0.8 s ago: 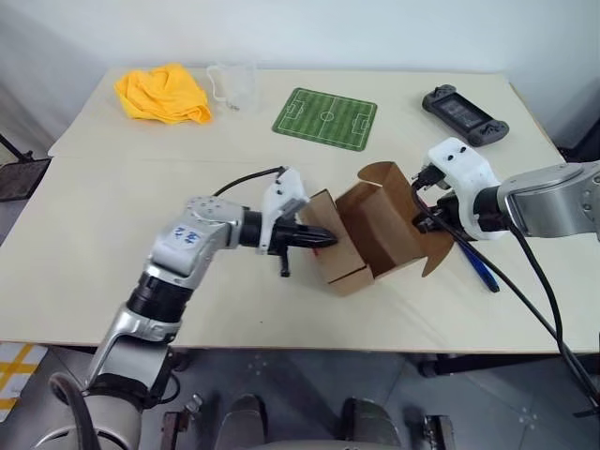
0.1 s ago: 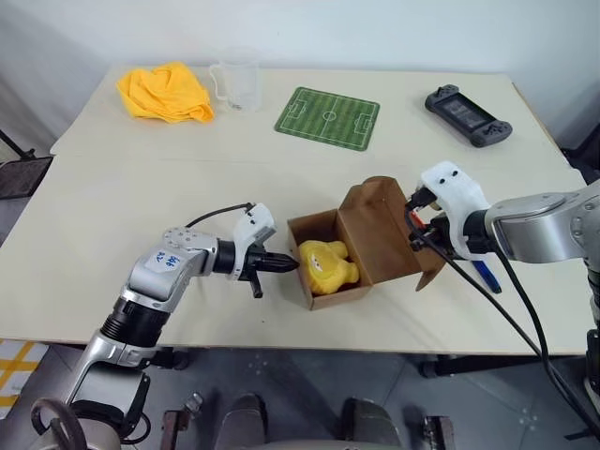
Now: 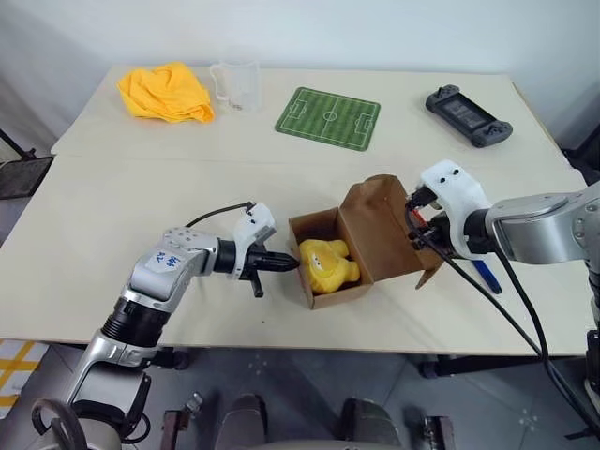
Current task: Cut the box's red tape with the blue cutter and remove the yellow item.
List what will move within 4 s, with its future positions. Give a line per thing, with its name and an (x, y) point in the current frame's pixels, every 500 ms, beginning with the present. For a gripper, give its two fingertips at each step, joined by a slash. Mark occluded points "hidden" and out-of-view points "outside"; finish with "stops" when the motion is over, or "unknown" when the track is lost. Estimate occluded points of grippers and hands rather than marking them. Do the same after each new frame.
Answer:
brown cardboard box: (364, 244) (371, 240) (378, 235) (378, 235) (385, 238) (388, 238) (392, 233) stops
yellow plush toy: (330, 263) (330, 263) (330, 263) (330, 263) (334, 265) (356, 238) (348, 195) (241, 222) (176, 238)
left gripper: (296, 261)/(300, 264) (230, 262)/(240, 279) (163, 263)/(179, 293) (256, 235)/(263, 273) (322, 237)/(331, 271) (347, 223)/(357, 242) (339, 181)/(345, 194) (232, 207)/(245, 225) (135, 219)/(155, 241)
right gripper: (408, 235)/(412, 243) (430, 233)/(425, 266) (453, 232)/(439, 290) (442, 228)/(429, 293) (435, 247)/(421, 311) (438, 252)/(416, 310) (431, 238)/(404, 294) (386, 239)/(367, 295) (375, 240)/(359, 294)

